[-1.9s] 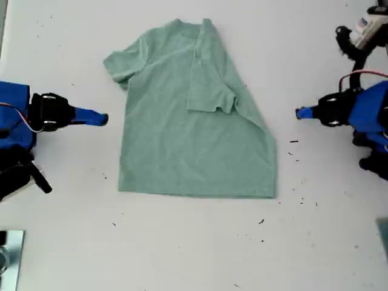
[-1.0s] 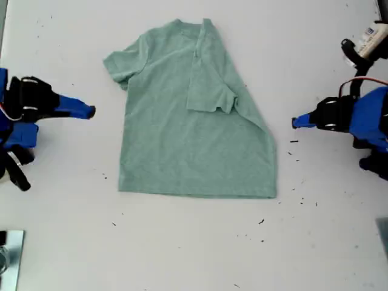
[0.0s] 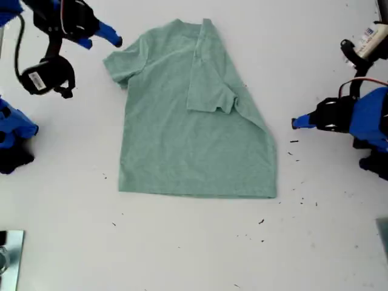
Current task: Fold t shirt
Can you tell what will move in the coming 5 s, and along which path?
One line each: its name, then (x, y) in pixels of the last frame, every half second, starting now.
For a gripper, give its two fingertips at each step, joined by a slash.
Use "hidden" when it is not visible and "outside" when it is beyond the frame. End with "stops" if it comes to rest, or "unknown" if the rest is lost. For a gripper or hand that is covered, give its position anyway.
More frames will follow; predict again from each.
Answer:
green t-shirt: (189, 118) (188, 118) (180, 116) (180, 112) (188, 121) (187, 120) (187, 120) (187, 120) (187, 120) (188, 120) (195, 121)
robot's left gripper: (101, 37)/(119, 36) (119, 64)/(134, 65) (117, 49)/(117, 49) (140, 36)/(140, 36) (194, 78)/(200, 80) (150, 23)/(155, 24) (106, 102)/(106, 102) stops
robot's right gripper: (298, 125)/(296, 124) (298, 126)/(296, 126) (298, 126)/(296, 126) (298, 126)/(296, 126) (297, 127)/(296, 126) (297, 127)/(296, 127) (297, 127)/(296, 127) (307, 128)/(297, 128) (285, 140)/(254, 148) (276, 151)/(249, 156) (271, 155)/(268, 156)

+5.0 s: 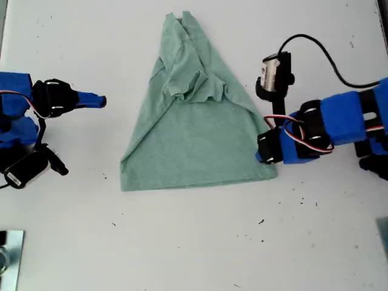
green t-shirt: (195, 121) (215, 128) (209, 127) (205, 126) (205, 126) (205, 126) (205, 126) (205, 126) (205, 126) (205, 126) (199, 125)
robot's left gripper: (105, 104)/(105, 104) (105, 104)/(105, 104) (105, 104)/(105, 104) (105, 103)/(105, 103) (105, 103)/(105, 103) (106, 106)/(106, 106) (105, 130)/(105, 130) (135, 139)/(138, 140) (136, 150)/(155, 163) (149, 173)/(167, 184) (153, 178)/(154, 178)
robot's right gripper: (271, 155)/(268, 156) (282, 147)/(280, 148) (242, 164)/(240, 165) (234, 169)/(219, 175) (294, 124)/(291, 125) (305, 127)/(302, 127) stops

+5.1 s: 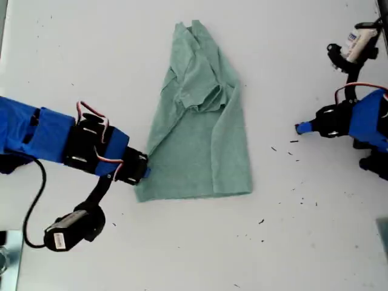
green t-shirt: (198, 125) (199, 125) (201, 126) (202, 123) (202, 123) (202, 123) (202, 123) (202, 123) (202, 123) (200, 129) (196, 138)
robot's left gripper: (149, 175)/(149, 175) (145, 160)/(145, 161) (195, 190)/(205, 196) (201, 177)/(219, 185) (139, 120)/(150, 118) (103, 136)/(103, 136) (115, 147)/(121, 147) (160, 178)/(180, 189) (172, 185)/(193, 195) (177, 185)/(180, 186) (178, 211)/(178, 212)
robot's right gripper: (303, 127)/(301, 127) (302, 127)/(301, 127) (302, 128)/(300, 129) (302, 128)/(300, 129) (302, 128)/(300, 129) (302, 129)/(300, 129) (301, 137)/(285, 140) (271, 154)/(242, 167) (257, 163)/(230, 175) (247, 176)/(242, 178) (239, 189)/(237, 191)

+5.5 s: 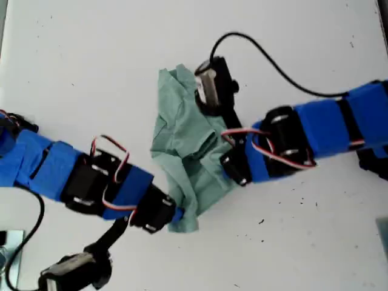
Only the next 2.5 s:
green t-shirt: (192, 147) (194, 126) (196, 108) stops
robot's left gripper: (177, 218)/(178, 218) (180, 111)/(183, 111) (118, 19)/(132, 8) (94, 73)/(97, 70) (105, 111)/(106, 110) (106, 116)/(108, 114)
robot's right gripper: (229, 165)/(227, 167) (221, 85)/(210, 86) (227, 28)/(207, 26) (284, 83)/(278, 83) (299, 124)/(297, 124) (302, 115)/(300, 115)

